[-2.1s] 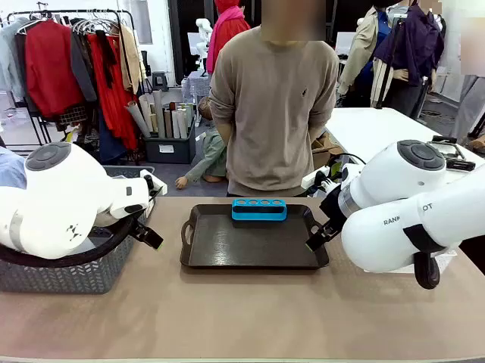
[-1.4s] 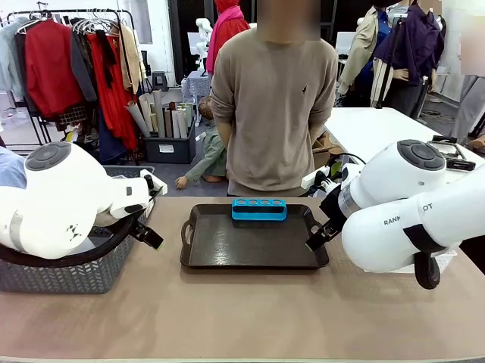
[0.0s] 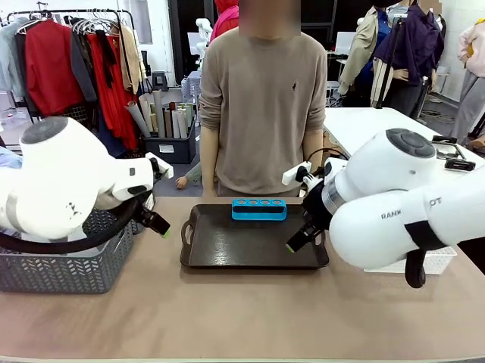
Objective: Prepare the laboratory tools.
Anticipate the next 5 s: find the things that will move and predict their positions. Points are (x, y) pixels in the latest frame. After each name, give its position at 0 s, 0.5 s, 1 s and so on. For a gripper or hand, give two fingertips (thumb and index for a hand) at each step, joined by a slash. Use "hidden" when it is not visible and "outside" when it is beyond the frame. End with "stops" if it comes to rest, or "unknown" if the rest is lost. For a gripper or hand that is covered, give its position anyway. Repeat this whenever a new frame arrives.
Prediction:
human hand on the right: (311, 212)/(315, 222) (300, 209)/(304, 221) (299, 209)/(302, 220) (298, 209)/(302, 220) (297, 209)/(301, 220) (297, 209)/(301, 220) (298, 209)/(302, 220) (306, 208)/(310, 219) (336, 207)/(342, 214) (365, 205)/(374, 209) (385, 205)/(396, 206)
robot's left gripper: (165, 235)/(141, 220) (142, 200)/(121, 187) (120, 172)/(101, 163) (120, 173)/(101, 163) (110, 157)/(92, 147) (94, 122)/(79, 113) (89, 102)/(74, 93) stops
robot's right gripper: (307, 225)/(284, 242) (319, 187)/(296, 201) (347, 158)/(327, 168) (345, 159)/(325, 170) (350, 143)/(331, 153) (370, 100)/(353, 106) (389, 75)/(373, 77) (396, 70)/(381, 72) (399, 65)/(384, 67) stops

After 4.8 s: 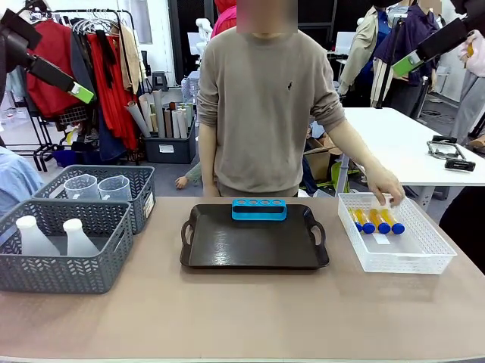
yellow test tube with blue cap: (392, 222) (394, 212) (396, 203) (311, 132) (261, 54) (249, 2) hidden hidden hidden (254, 20) (261, 64)
human hand on the right: (383, 204)/(393, 206) (388, 206)/(399, 206) (393, 209)/(405, 206) (313, 121)/(319, 115) (264, 47)/(270, 32) outside outside outside outside (258, 9)/(258, 0) (266, 55)/(264, 46)
robot's left gripper: (89, 99)/(75, 89) (89, 99)/(75, 89) (78, 105)/(63, 96) (65, 114)/(47, 108) (64, 150)/(44, 147) (68, 156)/(47, 152) (69, 161)/(46, 156) (65, 181)/(41, 174) (79, 197)/(54, 193) (83, 200)/(58, 196) (83, 206)/(58, 203)

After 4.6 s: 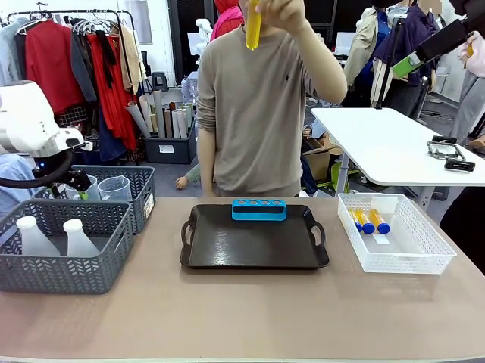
clear plastic measuring cup: (83, 197) (82, 196) (81, 196) (80, 182) (78, 149) (87, 121) (96, 113) (99, 110) (111, 70) (149, 57) (176, 63)
yellow test tube with blue cap: (254, 20) (263, 76) (273, 131) (278, 172) (278, 191) (277, 200) stops
yellow test tube with blue cap: (379, 221) (379, 221) (379, 221) (379, 221) (379, 221) (379, 221) (379, 221) (379, 221) (379, 221) (379, 220) (359, 173)
human hand on the right: (258, 9)/(258, 0) (268, 66)/(266, 58) (279, 123)/(274, 115) (284, 164)/(278, 158) (283, 181)/(276, 177) (286, 187)/(277, 184) (300, 174)/(289, 167) (310, 166)/(299, 159) (374, 212)/(389, 219) (376, 222)/(389, 227) (355, 170)/(367, 168)
robot's left gripper: (83, 201)/(57, 198) (82, 207)/(58, 203) (75, 205)/(64, 204) (69, 200)/(65, 200) (63, 165)/(58, 164) (67, 122)/(64, 121) (75, 109)/(72, 108) (75, 111)/(73, 109) (83, 68)/(81, 66) (117, 53)/(116, 51) (147, 60)/(147, 57)

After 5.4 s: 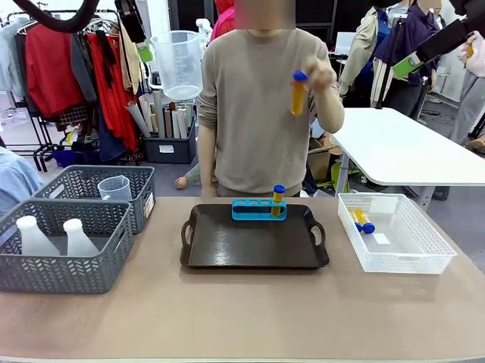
clear plastic measuring cup: (178, 65) (178, 67) (179, 72) (182, 81) (200, 101) (189, 95) (181, 90) (204, 110) (234, 135) (257, 153) (274, 165)
yellow test tube with blue cap: (299, 93) (275, 28) (264, 2) (261, 4) (257, 68) (257, 140) (264, 183) (265, 194) (265, 198) stops
human hand on the right: (304, 85)/(307, 73) outside outside outside (261, 73)/(260, 57) (263, 130)/(256, 122) (269, 173)/(261, 171) (281, 178)/(272, 176) (294, 175)/(283, 172) (314, 180)/(307, 178) (338, 191)/(341, 191)
robot's left gripper: (148, 60)/(148, 58) (148, 60)/(148, 58) (146, 66)/(146, 64) (151, 74)/(152, 72) (173, 95)/(173, 94) (160, 87)/(161, 86) (149, 81)/(150, 79) (153, 88)/(154, 86) (203, 125)/(203, 123) (239, 154)/(238, 152) (245, 154)/(244, 152)

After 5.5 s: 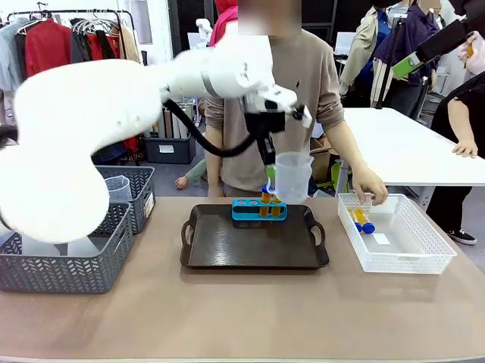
clear plastic measuring cup: (292, 178) (301, 206) (295, 224) (285, 231) stops
yellow test tube with blue cap: (365, 221) (365, 221) (365, 221) (365, 221) (366, 219) (364, 203) (330, 154) (293, 106) (268, 45) hidden hidden
human hand on the right: (362, 202)/(375, 203) (361, 216)/(374, 222) (361, 222)/(374, 228) (360, 223)/(373, 229) (362, 221)/(375, 227) (361, 201)/(371, 205) (331, 149)/(337, 145) (296, 99)/(298, 88) (272, 35)/(273, 26) outside outside
robot's left gripper: (270, 174)/(269, 171) (282, 204)/(281, 202) (275, 222)/(275, 220) (266, 229)/(265, 225) (260, 222)/(257, 209) (249, 193)/(244, 179) (245, 181)/(239, 167) (245, 182)/(239, 168) (220, 150)/(211, 135) (167, 119)/(149, 101) (124, 116)/(98, 99)

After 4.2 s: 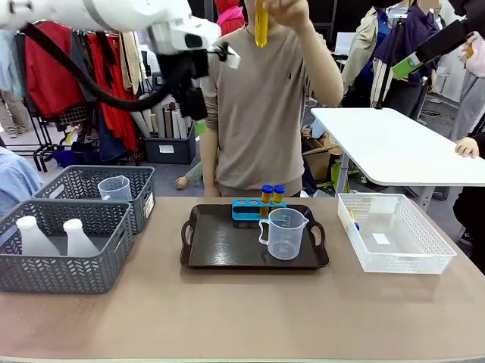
yellow test tube with blue cap: (262, 17) hidden hidden (256, 5) (252, 45) (250, 123) (252, 173) (253, 194) (253, 200) stops
human hand on the right: (265, 6)/(267, 0) outside outside outside (252, 61)/(252, 44) (255, 112)/(249, 102) (257, 164)/(248, 161) (258, 185)/(250, 184) (265, 185)/(256, 184) (300, 171)/(298, 174) (331, 162)/(340, 169)
robot's left gripper: (201, 134)/(189, 118) (146, 114)/(123, 97) (124, 116)/(97, 100) (127, 118)/(100, 101) (77, 156)/(42, 140) (30, 206)/outside (32, 205)/outside (40, 211)/(2, 205) (42, 218)/(4, 214) (43, 225)/(6, 221) (39, 229)/(5, 226)

